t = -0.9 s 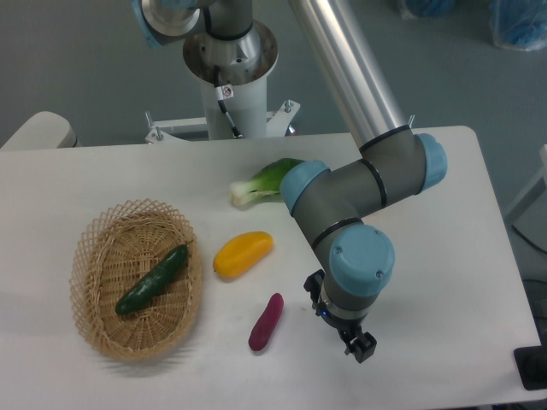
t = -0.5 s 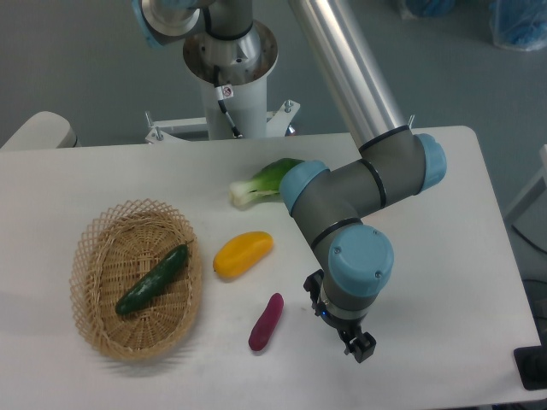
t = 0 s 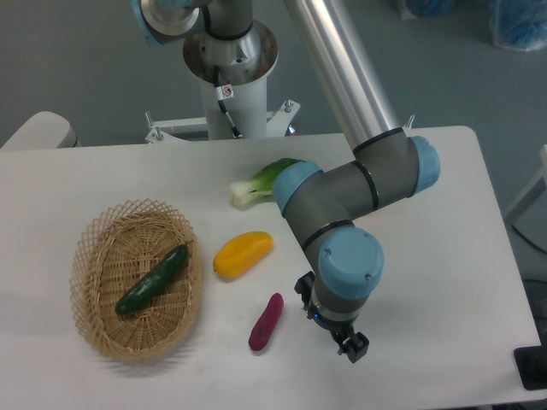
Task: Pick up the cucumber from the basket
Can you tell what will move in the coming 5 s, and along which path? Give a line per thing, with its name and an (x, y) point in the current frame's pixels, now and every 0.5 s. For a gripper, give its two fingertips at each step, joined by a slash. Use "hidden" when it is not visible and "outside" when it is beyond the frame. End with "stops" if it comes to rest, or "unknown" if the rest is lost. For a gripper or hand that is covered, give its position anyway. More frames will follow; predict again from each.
dark green cucumber: (152, 279) (152, 279) (152, 279) (152, 279) (152, 279) (152, 279) (162, 281) (176, 284) (209, 288) (277, 296) (301, 305)
gripper: (344, 349)/(311, 308) (314, 347)/(280, 309) (248, 319)/(214, 285) (192, 301)/(156, 271) (170, 302)/(135, 275) (163, 305)/(129, 279) (149, 297)/(135, 288) (154, 297)/(139, 288) (213, 310)/(197, 299) (282, 318)/(266, 305) (325, 335)/(309, 320)

